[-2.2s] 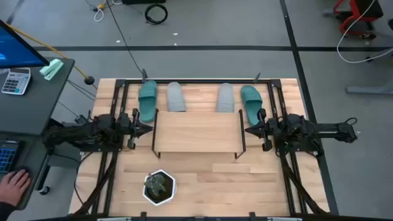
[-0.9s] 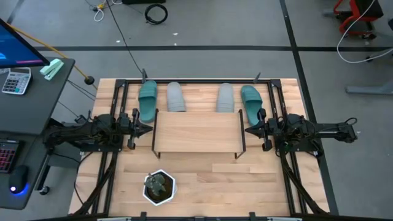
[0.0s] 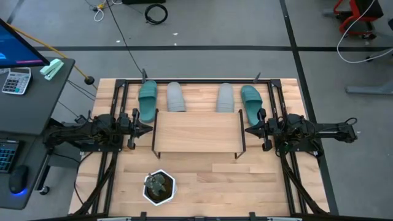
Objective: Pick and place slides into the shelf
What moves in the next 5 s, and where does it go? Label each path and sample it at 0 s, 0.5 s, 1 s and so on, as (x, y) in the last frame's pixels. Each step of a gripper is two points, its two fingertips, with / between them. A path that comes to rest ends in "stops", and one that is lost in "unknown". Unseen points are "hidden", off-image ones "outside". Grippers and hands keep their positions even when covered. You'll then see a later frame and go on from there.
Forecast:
robot's left gripper: (153, 128)/(152, 130) (153, 128)/(152, 130) (153, 128)/(152, 130) (153, 128)/(152, 130) (153, 128)/(152, 130) (153, 128)/(152, 130) (153, 128)/(152, 130) (153, 126)/(153, 128) (152, 125)/(152, 125) (145, 109)/(145, 110) (126, 79)/(127, 81)
robot's right gripper: (245, 130)/(245, 130) (245, 130)/(245, 130) (245, 130)/(245, 130) (245, 130)/(245, 130) (245, 130)/(245, 130) (245, 130)/(244, 130) (245, 130)/(244, 130) (244, 131)/(244, 130) (244, 130)/(244, 129) (252, 108)/(252, 108) (279, 79)/(279, 79)

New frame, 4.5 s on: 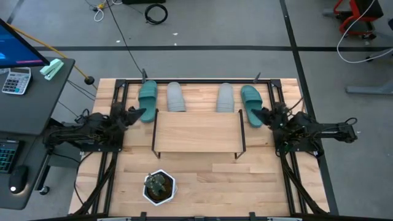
robot's left gripper: (145, 109)/(145, 110) (126, 79)/(127, 81) (133, 70)/(139, 72) (132, 84)/(137, 87) (132, 86)/(137, 89) stops
robot's right gripper: (252, 108)/(252, 108) (279, 79)/(279, 79) (272, 78)/(273, 76) (266, 91)/(271, 87) (260, 96)/(266, 94) (257, 94)/(264, 94) (254, 98)/(265, 99) (254, 99)/(265, 101) (252, 101)/(262, 103) (253, 101)/(258, 103) (255, 104)/(256, 104)

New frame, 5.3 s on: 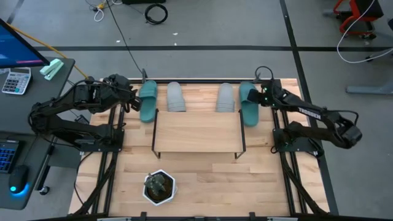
teal slide sandal: (249, 103) (247, 79) (238, 60) (230, 80) (223, 101) (225, 107) (226, 110) (228, 115) stops
robot's right gripper: (255, 98)/(256, 98) (253, 74)/(254, 75) (244, 57)/(245, 58) (236, 83)/(237, 83) (229, 98)/(230, 98) (234, 102)/(235, 102) (234, 104)/(235, 105) (236, 109)/(237, 109) (235, 108)/(237, 109) stops

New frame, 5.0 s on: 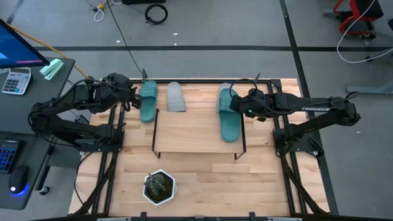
robot's left gripper: (133, 85)/(137, 87) (133, 85)/(137, 88) (133, 85)/(137, 88) (133, 85)/(137, 87) (134, 86)/(138, 88) (140, 98)/(144, 100) (128, 95)/(132, 95) (126, 87)/(132, 87) (129, 90)/(136, 89) (133, 95)/(145, 92) (134, 96)/(145, 94)
robot's right gripper: (235, 107)/(240, 110) (234, 110)/(240, 111) (234, 110)/(240, 111) (232, 109)/(242, 111) (235, 105)/(245, 108) (246, 91)/(257, 90) stops

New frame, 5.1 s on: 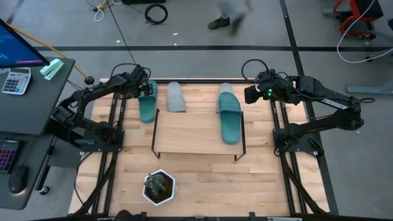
teal slide sandal: (147, 101) (147, 101) (150, 100) (150, 96) (149, 92) (149, 78) (160, 77) (176, 87) (187, 94) (199, 106) (202, 108)
robot's left gripper: (135, 95)/(146, 93) (139, 98)/(150, 97) (143, 97)/(151, 96) (146, 97)/(146, 97) (143, 89)/(144, 89) (138, 77)/(139, 76) (149, 70)/(149, 69) (170, 82)/(170, 81) (177, 89)/(177, 89) (189, 101)/(190, 100) (192, 104)/(193, 104)
robot's right gripper: (246, 91)/(257, 88) (246, 91)/(257, 88) (246, 91)/(257, 88) (246, 90)/(257, 88) (246, 90)/(257, 88) (246, 90)/(257, 87) (246, 90)/(257, 86) (247, 89)/(258, 85) (248, 89)/(258, 83) stops

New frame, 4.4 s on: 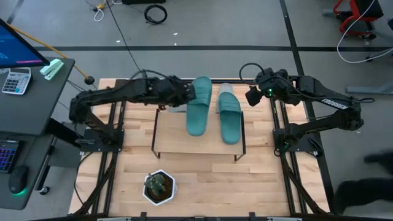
teal slide sandal: (199, 106) (202, 108) (204, 110) (207, 112) (208, 114) (210, 115) stops
robot's left gripper: (188, 99)/(189, 99) (191, 103)/(192, 103) (193, 105)/(194, 105) (196, 107)/(197, 107) (198, 109)/(199, 108) (199, 110)/(200, 109) (200, 111)/(201, 111) (199, 112)/(204, 110) (199, 111)/(208, 109) (199, 111)/(208, 108) (197, 113)/(207, 111)

